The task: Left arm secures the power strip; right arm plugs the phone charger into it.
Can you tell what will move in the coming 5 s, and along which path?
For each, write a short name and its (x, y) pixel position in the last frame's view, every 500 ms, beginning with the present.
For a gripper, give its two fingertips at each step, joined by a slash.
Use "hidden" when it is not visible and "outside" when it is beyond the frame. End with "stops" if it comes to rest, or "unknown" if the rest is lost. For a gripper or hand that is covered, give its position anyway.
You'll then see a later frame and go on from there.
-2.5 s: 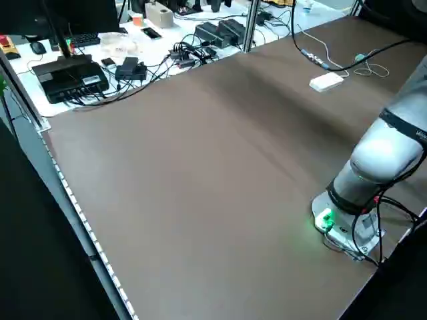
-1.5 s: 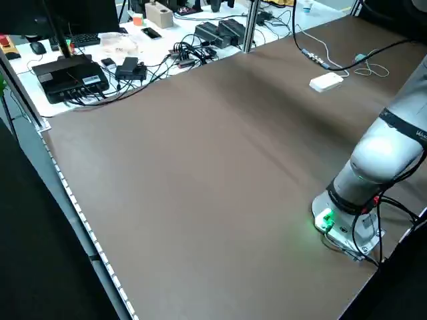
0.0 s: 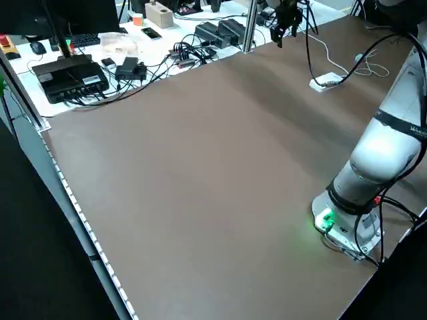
left gripper: (280, 47)/(294, 37) (289, 53)/(301, 45) (300, 64)/(311, 60) (309, 75)/(322, 74) (315, 81)/(327, 85) (316, 83)/(327, 91) stops
right gripper: outside outside outside (342, 34)/(358, 37) (348, 44)/(364, 47) (352, 51)/(367, 54) (353, 55)/(367, 59) (354, 56)/(366, 59) (355, 57)/(365, 60) (355, 57)/(364, 60) (354, 55)/(362, 58)

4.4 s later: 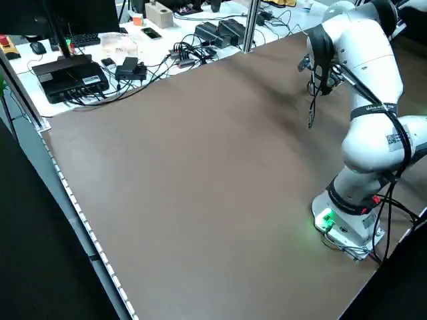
right gripper: (356, 57)/(364, 61) (354, 55)/(363, 58) (353, 53)/(361, 56) (349, 53)/(357, 57) (345, 56)/(353, 59) (340, 58)/(348, 62) (336, 62)/(344, 65) (334, 65)/(342, 68) (332, 67)/(340, 71) stops

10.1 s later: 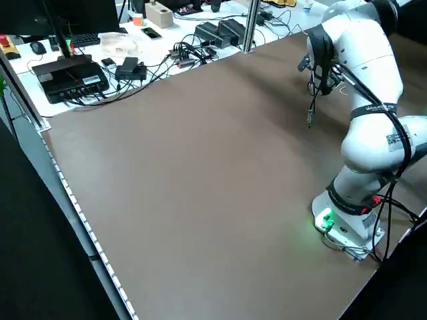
left gripper: (317, 85)/(324, 93) (317, 85)/(324, 93) (317, 85)/(324, 93) (317, 85)/(324, 93) (317, 85)/(324, 93) (317, 85)/(324, 93) (316, 84)/(325, 93) (316, 84)/(325, 93) (314, 81)/(324, 90) (310, 75)/(320, 83) (304, 68)/(314, 75)
right gripper: (330, 73)/(338, 77) (330, 74)/(338, 77) (330, 74)/(338, 77) (330, 74)/(338, 78) (330, 74)/(338, 78) (330, 74)/(338, 78) (329, 71)/(340, 76) (329, 69)/(341, 74) (330, 62)/(344, 67) (333, 52)/(347, 57) (337, 37)/(351, 42)

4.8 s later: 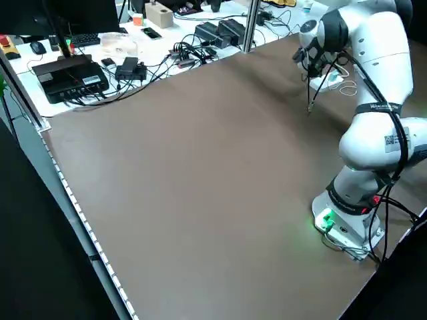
left gripper: (308, 72)/(318, 79) (298, 62)/(308, 68) (277, 47)/(284, 55) (262, 36)/(268, 46) outside outside outside outside outside outside outside
right gripper: (334, 45)/(349, 51) (340, 25)/(355, 30) outside outside outside outside outside outside outside outside outside

